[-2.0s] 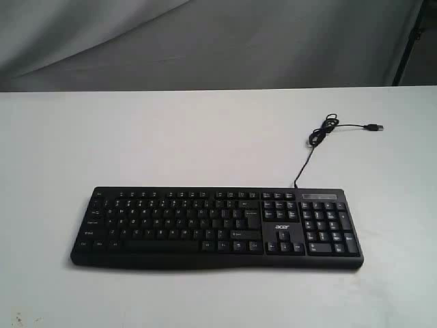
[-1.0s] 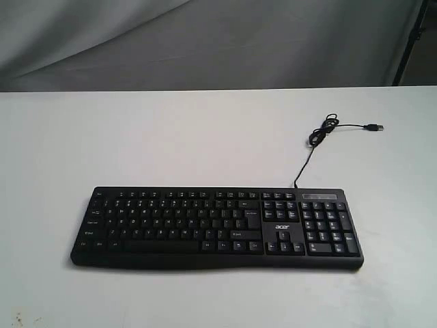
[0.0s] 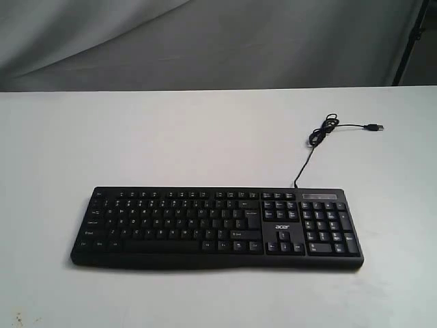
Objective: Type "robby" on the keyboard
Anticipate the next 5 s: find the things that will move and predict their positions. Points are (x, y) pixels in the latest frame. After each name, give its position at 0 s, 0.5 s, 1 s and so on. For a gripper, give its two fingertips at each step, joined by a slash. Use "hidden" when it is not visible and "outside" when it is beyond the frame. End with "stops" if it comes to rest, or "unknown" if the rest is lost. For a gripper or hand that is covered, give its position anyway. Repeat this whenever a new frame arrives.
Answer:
robot's right gripper: outside outside (235, 1)/(235, 1) (152, 141)/(152, 141) (147, 184)/(147, 184) (142, 186)/(142, 186) (142, 189)/(142, 189) (134, 204)/(134, 204) (135, 199)/(135, 199) (134, 203)/(134, 203) (135, 203)/(135, 203)

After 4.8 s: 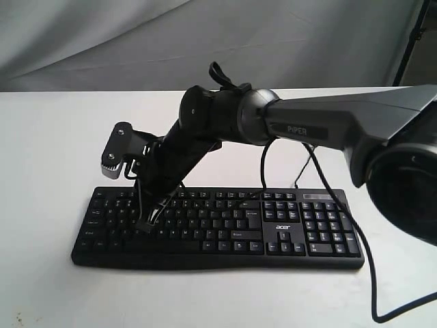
robot's right gripper: (134, 203)/(134, 203) (137, 203)/(137, 203) (138, 203)/(138, 203) (138, 204)/(138, 204) (137, 205)/(137, 205) (137, 206)/(137, 206) (138, 207)/(138, 207) (138, 209)/(138, 209) (151, 205)/(151, 205) (188, 197)/(188, 197) (197, 200)/(197, 200)

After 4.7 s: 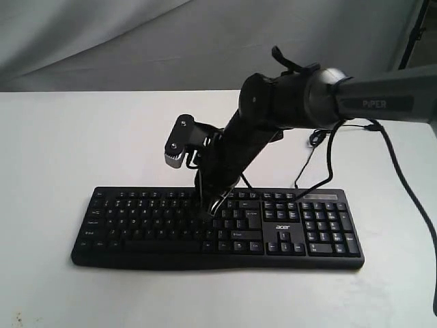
robot's right gripper: (195, 195)/(195, 195) (198, 202)/(198, 202) (198, 202)/(198, 202) (198, 208)/(198, 208) (198, 205)/(198, 205) (163, 209)/(163, 209) (154, 221)/(154, 221) (153, 223)/(153, 223) (155, 230)/(155, 230) stops

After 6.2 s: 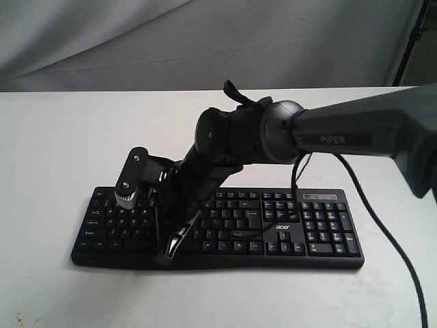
robot's right gripper: (153, 230)/(153, 230) (152, 227)/(152, 227) (154, 230)/(154, 230) (154, 231)/(154, 231) (150, 213)/(150, 213) (161, 203)/(161, 203) (161, 201)/(161, 201) (164, 200)/(164, 200) (162, 209)/(162, 209) stops

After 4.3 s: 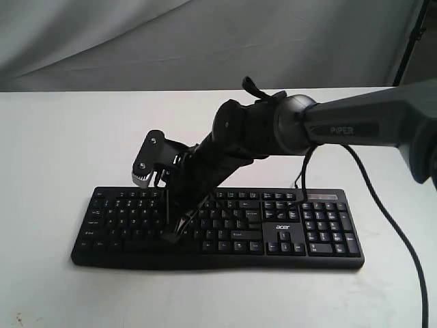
robot's right gripper: (162, 208)/(162, 208) (162, 210)/(162, 210) (154, 184)/(154, 184) (123, 60)/(123, 60) outside outside outside (339, 31)/(339, 31) outside outside outside

